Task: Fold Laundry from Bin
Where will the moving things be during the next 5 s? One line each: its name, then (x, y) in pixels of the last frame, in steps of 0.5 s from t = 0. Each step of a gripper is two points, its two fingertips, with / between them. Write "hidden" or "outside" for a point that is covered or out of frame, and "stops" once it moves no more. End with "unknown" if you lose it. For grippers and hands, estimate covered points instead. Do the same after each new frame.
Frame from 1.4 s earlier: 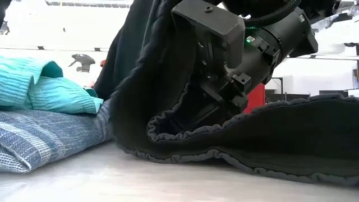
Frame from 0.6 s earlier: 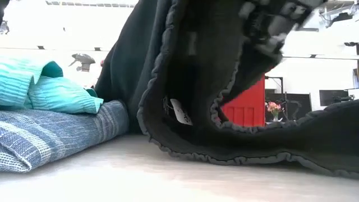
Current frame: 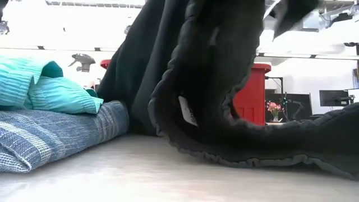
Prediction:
dark gray shorts: (206, 98) (209, 100) (211, 102) (213, 104) (220, 104) (222, 103) (223, 102) (224, 101) (230, 98) (236, 95) (252, 91)
right gripper: (264, 20)/(274, 40) outside outside outside outside outside outside outside outside (306, 139)/(314, 140) (323, 55)/(331, 53)

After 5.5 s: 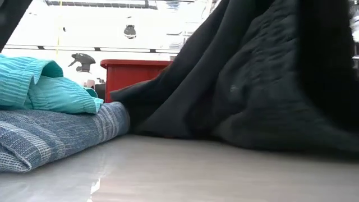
dark gray shorts: (261, 87) (272, 87) (274, 88) (273, 89) (271, 90) (269, 90) (268, 89) (269, 89) (270, 89) stops
left gripper: outside outside outside outside outside outside outside (133, 56)/(153, 63) (132, 35)/(151, 35) (114, 62)/(130, 57) (140, 121)/(162, 105)

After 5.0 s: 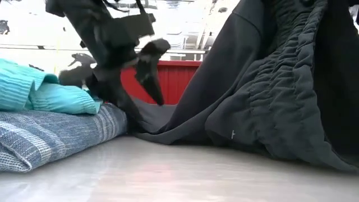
dark gray shorts: (272, 91) (272, 91) (272, 91) (270, 91) (269, 88) (274, 85) (283, 84) (291, 85) (299, 86) (302, 87) (302, 87)
left gripper: (140, 121)/(162, 105) (129, 131)/(148, 117) (132, 126)/(147, 114) (151, 90)/(155, 88) (182, 54)/(185, 52) (206, 54)/(209, 52) (226, 60)/(229, 57) (250, 63)/(252, 61) (273, 67)/(276, 64) (284, 70)/(287, 68) (280, 80)/(283, 78)

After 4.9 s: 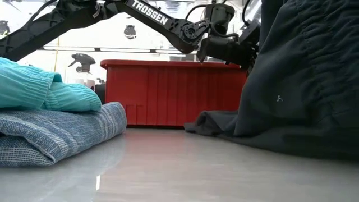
dark gray shorts: (303, 87) (297, 86) (278, 93) (261, 98) (261, 95) (266, 101) (266, 107) (266, 109) (264, 114) (261, 119) (261, 122)
left gripper: (283, 76)/(286, 74) (268, 97)/(271, 95) (236, 114)/(238, 112) (208, 115)/(211, 113) (181, 114)/(184, 113) (154, 115)/(158, 114) (177, 72)/(181, 70) (190, 77)/(194, 75) (190, 81)/(193, 79) (190, 84)/(193, 82) (184, 92)/(189, 88)
right gripper: outside outside outside (241, 4)/(247, 6) outside (284, 19)/(291, 18) (315, 34)/(322, 33) (345, 45)/(351, 44) (347, 64)/(354, 63) (349, 83)/(357, 83) (338, 81)/(355, 84)

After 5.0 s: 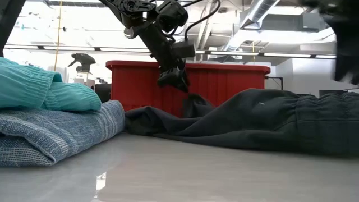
left gripper: (184, 92)/(189, 88) (182, 80)/(187, 77) (196, 94)/(191, 91) (211, 108)/(194, 105) (233, 101)/(188, 104) (223, 92)/(229, 86) (213, 108)/(219, 104) (205, 122)/(210, 119) (200, 108)/(204, 105) (215, 94)/(221, 90) (217, 99)/(225, 94)
right gripper: (338, 81)/(355, 84) (344, 55)/(357, 55) outside outside outside outside outside outside outside outside outside

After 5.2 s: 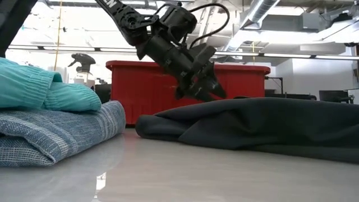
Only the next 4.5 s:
left gripper: (216, 103)/(225, 97) (225, 112)/(234, 108) (235, 102)/(239, 99) (212, 99)/(215, 97) (193, 107)/(197, 105) (186, 116)/(190, 113) (179, 126)/(184, 122) (177, 128)/(182, 124) stops
right gripper: outside outside outside outside outside outside outside (285, 83)/(292, 79) (314, 118)/(321, 114) (315, 103)/(321, 101)

